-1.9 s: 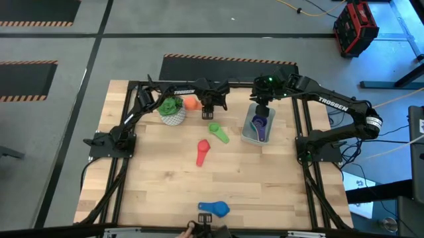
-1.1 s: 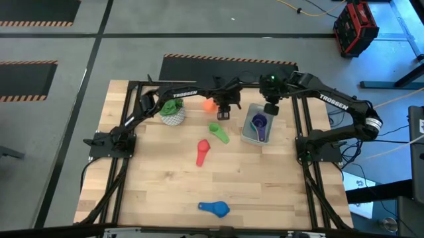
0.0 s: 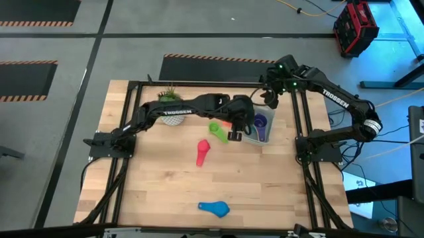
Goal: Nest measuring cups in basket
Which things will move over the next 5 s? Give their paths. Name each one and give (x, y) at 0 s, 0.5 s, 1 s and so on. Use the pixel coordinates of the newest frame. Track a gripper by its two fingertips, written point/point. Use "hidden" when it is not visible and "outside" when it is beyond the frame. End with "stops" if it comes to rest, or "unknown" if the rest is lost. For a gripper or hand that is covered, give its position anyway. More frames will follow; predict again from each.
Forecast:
orange measuring cup: (228, 120) (234, 123) (236, 121) (237, 119) (237, 119) (237, 118) (237, 118) (238, 118) (238, 117) (237, 113) (234, 102)
robot's left gripper: (247, 119)/(247, 125) (251, 124)/(250, 132) (249, 122)/(249, 130) (247, 120)/(247, 128) (247, 121)/(247, 129) (247, 121)/(247, 129) (247, 121)/(247, 129) (247, 121)/(248, 129) (248, 123)/(248, 131) (247, 122)/(248, 131) (237, 115)/(237, 128)
robot's right gripper: (260, 96)/(263, 90) (251, 99)/(251, 92) (246, 115)/(241, 109) (234, 120)/(228, 113) (236, 122)/(229, 116) (230, 120)/(224, 112) (229, 124)/(221, 116) (224, 122)/(222, 119) (223, 120)/(222, 119) (223, 113)/(222, 112) (227, 101)/(227, 101)

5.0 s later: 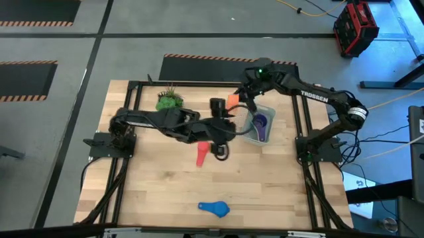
orange measuring cup: (234, 101) (244, 101) (251, 106) (258, 112) (263, 118) (262, 121) (261, 125) stops
robot's left gripper: (235, 116)/(235, 128) (221, 127)/(217, 138) (207, 109)/(207, 119) (201, 117)/(202, 127) stops
robot's right gripper: (228, 100)/(228, 100) (241, 101)/(241, 101) (251, 100)/(251, 100) (268, 103)/(268, 102) (264, 109)/(263, 108) (260, 114)/(260, 113) (260, 115)/(259, 114) (260, 116)/(257, 112) (261, 116)/(258, 111) (253, 114)/(251, 109) (243, 133)/(241, 128)

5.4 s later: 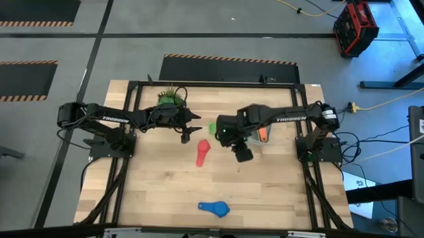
robot's right gripper: (232, 151)/(230, 145) (229, 158)/(227, 151) (224, 160)/(222, 152) (227, 189)/(223, 182) (223, 193)/(219, 185) (216, 182)/(215, 174) (216, 183)/(215, 175) (218, 190)/(217, 177) (221, 207)/(221, 191) (223, 214)/(220, 197) (222, 217)/(218, 200)

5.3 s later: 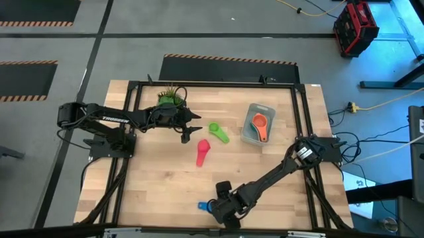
blue measuring cup: (216, 208) (218, 204) (220, 200) (230, 187) (229, 168) (217, 157) (208, 150) stops
robot's left gripper: (202, 118)/(203, 127) (202, 118)/(203, 127) (202, 118)/(203, 127) (202, 118)/(203, 127) (204, 143)/(201, 153) (201, 145)/(200, 155) (200, 141)/(200, 151) (200, 144)/(200, 149) (200, 149)/(200, 150) stops
robot's right gripper: (222, 217)/(218, 201) (220, 213)/(217, 200) (225, 211)/(222, 198) (239, 194)/(237, 181) (237, 174)/(236, 163) (216, 157)/(220, 151) (209, 153)/(213, 149) stops

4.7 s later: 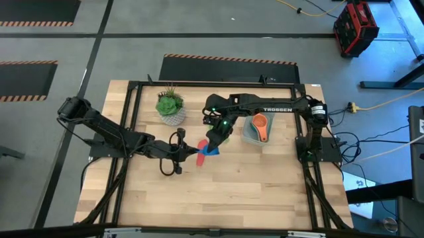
blue measuring cup: (208, 149) (207, 147) (207, 145) (207, 142) (206, 140) (206, 139) (206, 138) (206, 138) (209, 137) (236, 127) (263, 117)
robot's right gripper: (208, 153)/(212, 149) (206, 152)/(211, 147) (214, 137)/(214, 128) (227, 139)/(224, 124) (216, 131)/(219, 114) (208, 136)/(211, 119) (209, 130)/(211, 122) (210, 129)/(210, 127) (214, 128)/(214, 126) (248, 124)/(249, 122) (263, 109)/(263, 107)

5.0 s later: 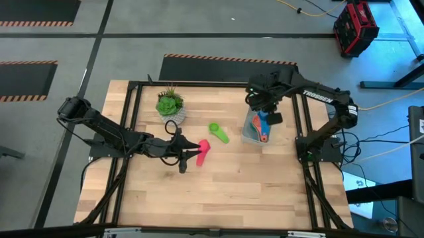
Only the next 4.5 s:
blue measuring cup: (263, 117) (262, 115) (259, 121) (258, 122) (259, 123) (260, 125) (260, 126) (260, 126) hidden (260, 126)
robot's left gripper: (201, 147)/(202, 151) (201, 147)/(202, 151) (201, 147)/(202, 152) (200, 147)/(201, 152) (200, 148)/(201, 152) (200, 148)/(201, 152) (200, 148)/(201, 152) (200, 150)/(201, 156) (202, 154)/(201, 163) (200, 164)/(198, 172)
robot's right gripper: (263, 109)/(263, 107) (260, 107)/(260, 105) (256, 113)/(256, 112) (255, 116)/(255, 114) (255, 116)/(255, 114) (256, 116)/(255, 113) (255, 117)/(254, 114) (257, 116)/(257, 113) (254, 134)/(254, 130) (240, 155)/(240, 151)

